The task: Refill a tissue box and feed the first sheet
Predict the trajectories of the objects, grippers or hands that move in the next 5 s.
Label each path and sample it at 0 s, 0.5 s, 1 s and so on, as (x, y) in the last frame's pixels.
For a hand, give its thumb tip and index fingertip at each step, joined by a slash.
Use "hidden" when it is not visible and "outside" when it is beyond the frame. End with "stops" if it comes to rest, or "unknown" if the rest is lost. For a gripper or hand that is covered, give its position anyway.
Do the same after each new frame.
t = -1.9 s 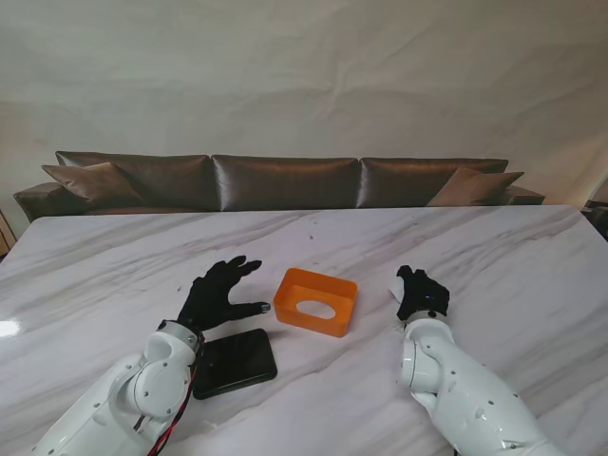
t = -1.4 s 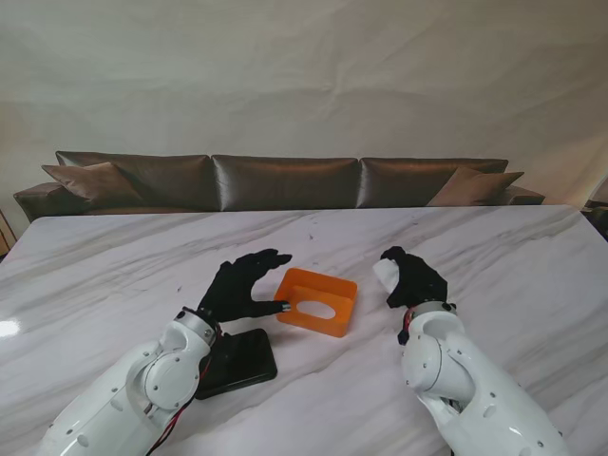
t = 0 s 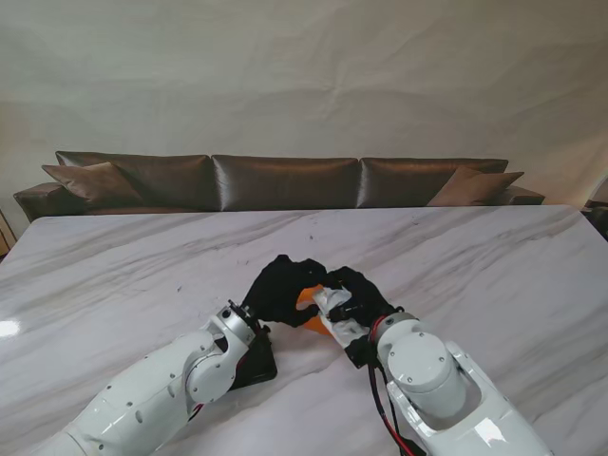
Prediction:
white tissue pack: (340, 316) (336, 312) (332, 307) (319, 295) (310, 289) (310, 291) (311, 293) (309, 294) (306, 294) (306, 287) (309, 284)
left black robot hand: (317, 309)/(326, 276) (316, 312)/(324, 281) (316, 317)/(319, 290) (303, 299)/(304, 281) (293, 285)/(295, 272) (295, 286)/(299, 274) (296, 287)/(302, 275) (299, 288)/(300, 271) (301, 286)/(300, 263) (304, 277)/(303, 255) (308, 274)/(307, 254)
right black robot hand: (330, 316)/(321, 280) (320, 300)/(321, 270) (311, 288)/(323, 258) (326, 283)/(345, 265) (335, 283)/(355, 275) (329, 292)/(346, 282) (327, 294)/(339, 283) (334, 291)/(338, 276) (340, 286)/(338, 267) (336, 285)/(339, 284) (325, 289)/(338, 289)

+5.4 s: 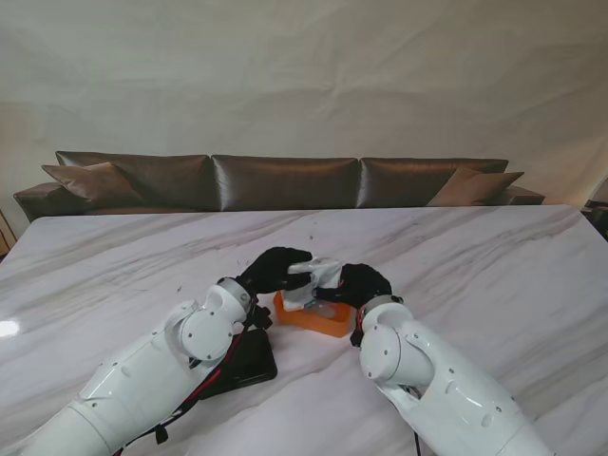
white tissue pack: (312, 284) (313, 282) (321, 272) (321, 278) (321, 285) (322, 290) (322, 295) (321, 297) (320, 299) (319, 300) (323, 303)
left black robot hand: (312, 276)/(312, 256) (317, 276)/(310, 256) (314, 269)/(306, 243) (289, 274)/(281, 251) (262, 280)/(257, 260) (255, 284)/(249, 264) stops
right black robot hand: (313, 293)/(337, 278) (320, 286)/(337, 276) (335, 275)/(342, 290) (336, 274)/(342, 291) (335, 274)/(342, 291) (337, 275)/(343, 294) (337, 281)/(342, 299) (329, 289)/(341, 298) (320, 293)/(339, 297) (323, 292)/(340, 292) (348, 299)/(345, 286)

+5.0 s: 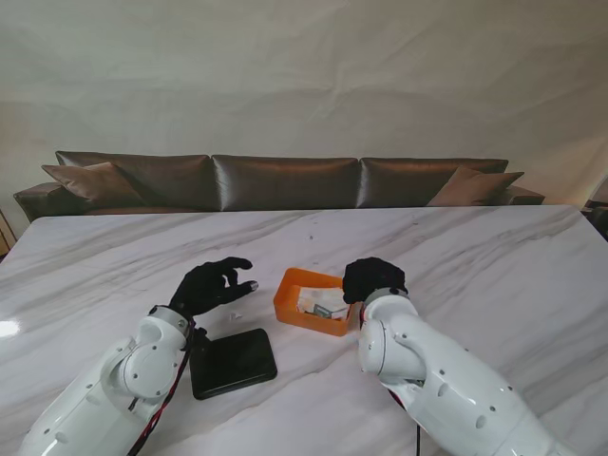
orange tissue box: (315, 302) (315, 302) (315, 302) (315, 302) (312, 300) (312, 300) (312, 300) (308, 297) (302, 291) (300, 283) (298, 284)
white tissue pack: (323, 303) (323, 303) (323, 303) (323, 303) (320, 302) (320, 302) (320, 302) (317, 297) (311, 289) (308, 280) (306, 280)
left black robot hand: (257, 285)/(252, 266) (255, 292)/(271, 279) (255, 294)/(285, 280) (265, 294)/(292, 288) (262, 299)/(286, 298) (259, 301)/(284, 299) (268, 293)/(292, 292) (265, 295)/(288, 295) (257, 300)/(280, 299) (256, 303)/(280, 299) (259, 305)/(276, 300)
right black robot hand: (348, 299)/(345, 286) (352, 313)/(346, 296) (370, 327)/(363, 306) (373, 330)/(366, 309) (371, 330)/(364, 310) stops

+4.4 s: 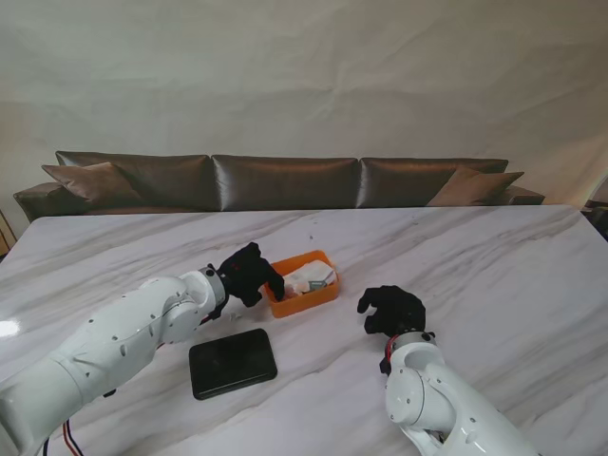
orange tissue box: (300, 283) (298, 284) (297, 283) (290, 276) (289, 259) (290, 250) (296, 256) (295, 271) (295, 272) stops
white tissue pack: (309, 280) (307, 280) (304, 277) (295, 265) (289, 245) (288, 232) (295, 238) (295, 253) stops
left black robot hand: (256, 303)/(280, 298) (258, 304)/(277, 300) (261, 310)/(276, 300) (262, 307)/(276, 294) (269, 297)/(277, 279) (269, 292)/(277, 263) (280, 308)/(281, 269) (280, 322)/(278, 279) stops
right black robot hand: (367, 329)/(360, 311) (367, 329)/(360, 311) (368, 329)/(361, 311) (368, 328)/(361, 310) (368, 321)/(364, 307) (335, 301)/(351, 287) (313, 302)/(330, 279) (304, 297)/(316, 288) (298, 302)/(311, 293) (303, 298)/(310, 292) (311, 305)/(317, 300)

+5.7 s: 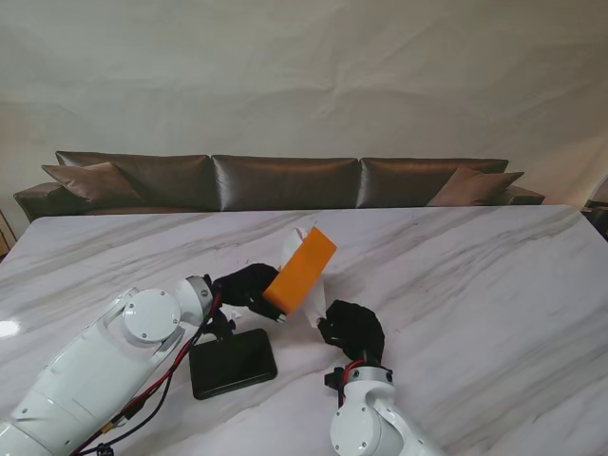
orange tissue box: (299, 270) (300, 270) (304, 274) (305, 272) (307, 276) (303, 283) (299, 284) (299, 284) (300, 284) (300, 284) (302, 279)
white tissue pack: (297, 255) (300, 256) (302, 260) (303, 259) (307, 263) (309, 271) stops
left black robot hand: (284, 319)/(284, 278) (286, 318)/(286, 278) (283, 317)/(289, 281) (281, 310)/(292, 280) (279, 308)/(296, 285) (277, 303)/(294, 290) (282, 289)/(286, 278) (279, 271)/(267, 273) (276, 275)/(257, 295) (284, 280)/(263, 303) (285, 274)/(266, 293)
right black robot hand: (319, 323)/(325, 317) (313, 325)/(330, 302) (333, 320)/(359, 289) (345, 315)/(372, 286) (343, 311)/(370, 284) (342, 310)/(368, 284) (340, 299)/(364, 276) (338, 275)/(358, 254) (332, 262)/(348, 246) (318, 265)/(332, 251) (315, 272)/(328, 260)

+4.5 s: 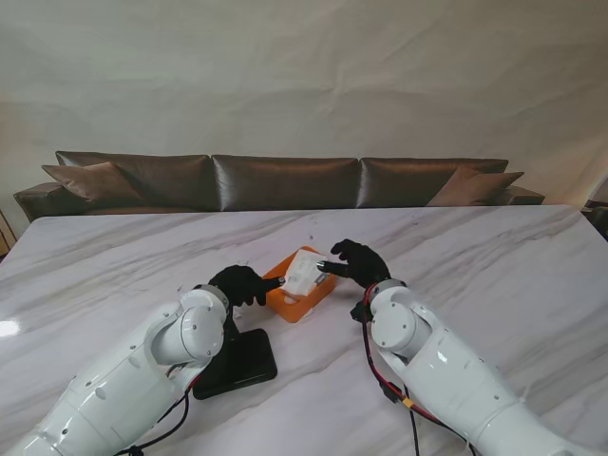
left black robot hand: (284, 280)/(263, 303) (285, 273)/(267, 292) (285, 269)/(267, 285) (284, 266)/(267, 282) (288, 262)/(271, 279) (288, 264)/(267, 283) (284, 270)/(264, 288) (282, 270)/(262, 287) (274, 276)/(254, 291) (243, 288)/(218, 299) (213, 303)/(185, 311)
right black robot hand: (318, 265)/(332, 251) (315, 273)/(327, 261) (322, 270)/(336, 260) (329, 267)/(343, 258) (321, 274)/(335, 267) (316, 288)/(331, 276) (314, 290)/(329, 278) (314, 293)/(328, 279) (319, 292)/(329, 274) (321, 300)/(337, 283) (320, 308)/(341, 293)

